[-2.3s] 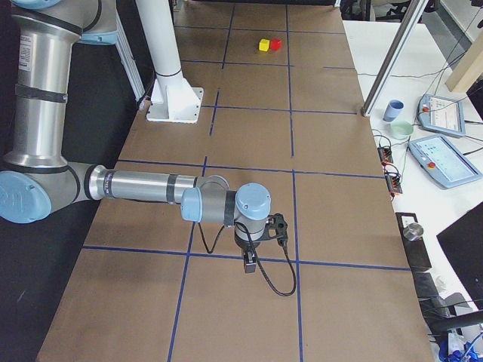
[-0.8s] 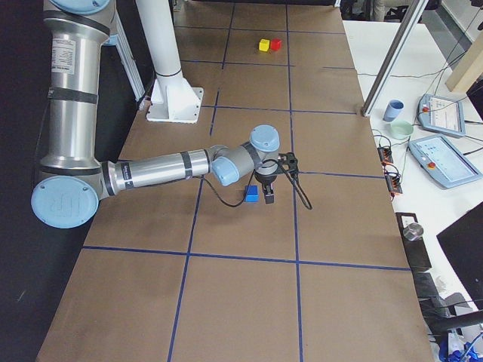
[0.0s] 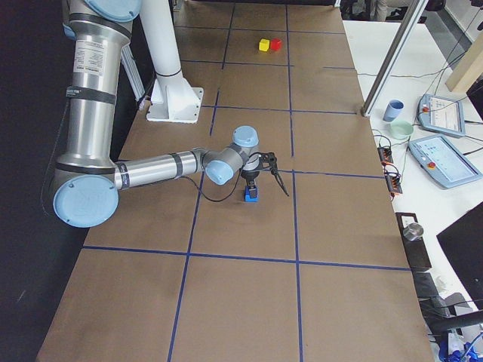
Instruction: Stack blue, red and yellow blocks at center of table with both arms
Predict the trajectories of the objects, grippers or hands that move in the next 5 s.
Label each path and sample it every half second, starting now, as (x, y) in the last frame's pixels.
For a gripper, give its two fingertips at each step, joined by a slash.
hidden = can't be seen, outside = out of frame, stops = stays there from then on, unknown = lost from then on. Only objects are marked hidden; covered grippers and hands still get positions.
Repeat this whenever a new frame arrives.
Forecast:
blue block: (251, 194) (251, 194) (256, 178) (262, 155) (265, 130) (263, 103) stops
robot's left gripper: outside/(258, 3) outside/(258, 3) outside/(258, 3) outside/(258, 3) outside/(259, 3) outside/(258, 3) outside/(258, 3) outside/(258, 3) outside/(259, 3) outside/(269, 1) outside/(274, 3)
robot's right gripper: (251, 180)/(254, 197) (248, 187)/(250, 204) (250, 185)/(252, 196) (262, 148)/(263, 157) (263, 111)/(263, 119) (260, 100)/(259, 107) (260, 100)/(259, 107) (263, 96)/(262, 106) (285, 91)/(285, 104) (305, 126)/(310, 142) (292, 189)/(303, 210)

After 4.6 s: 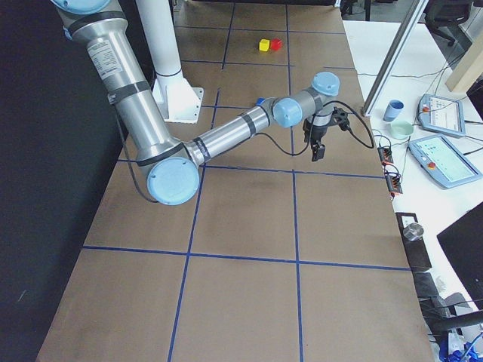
red block: (275, 44) (275, 44) (275, 44) (275, 44) (275, 44) (275, 44) (276, 45) (280, 45) (279, 57) (275, 73) (269, 85)
robot's left gripper: outside/(271, 1) (279, 2)/(274, 7) (278, 25)/(272, 30) (282, 32)/(276, 37) (281, 39)/(275, 44) (279, 42)/(273, 48) (276, 47)/(272, 51) (279, 48)/(276, 51) (283, 60)/(283, 63) (278, 77)/(278, 82) (264, 91)/(263, 97)
robot's right gripper: (307, 141)/(313, 158) (281, 205)/(292, 227) (256, 222)/(266, 246) (254, 223)/(264, 248) (254, 224)/(264, 248) (253, 224)/(263, 249) (253, 225)/(263, 249) stops

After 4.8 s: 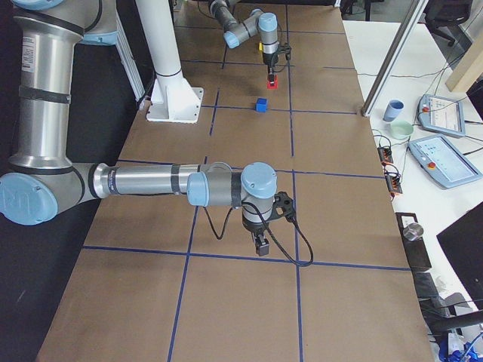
red block: (272, 82) (265, 90) (260, 95) (260, 96) stops
robot's left gripper: (268, 86)/(268, 92) (260, 94)/(259, 100) (260, 96)/(259, 102) (261, 96)/(259, 103) (261, 97)/(259, 103) (262, 96)/(260, 103) (264, 96)/(263, 102) (264, 97)/(263, 103) (264, 94)/(263, 104) (271, 86)/(269, 96) (277, 60)/(273, 68)

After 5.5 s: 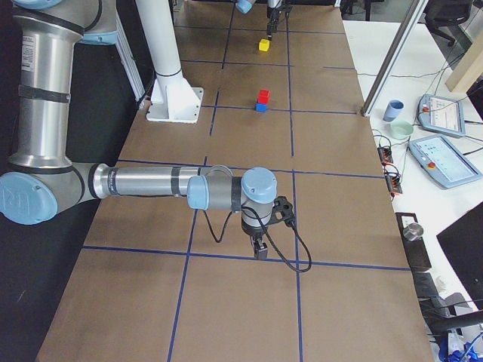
yellow block: (264, 45) (264, 45) (264, 45) (264, 46) (265, 46) (265, 47) (267, 56) (269, 68) (270, 79) (267, 85) (265, 89)
robot's left gripper: (274, 37)/(270, 44) (265, 32)/(261, 39) (265, 37)/(262, 44) (264, 43)/(261, 50) (264, 45)/(260, 52) (264, 49)/(262, 53) (271, 50)/(269, 54) (273, 59)/(272, 64) (270, 81)/(269, 86) (266, 89)/(266, 95) (265, 90)/(264, 96)

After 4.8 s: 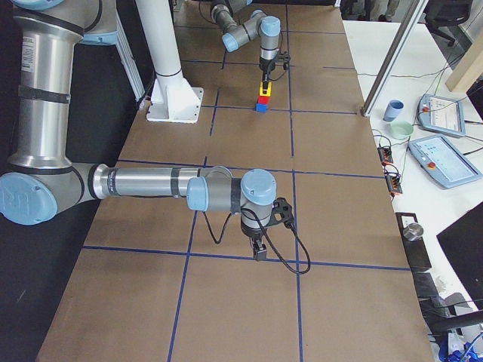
robot's left gripper: (265, 90)/(264, 95) (265, 89)/(264, 95) (265, 88)/(264, 95) (268, 78)/(266, 88) (280, 48)/(276, 56) (286, 13)/(282, 21) outside/(271, 5) outside/(264, 3) stops

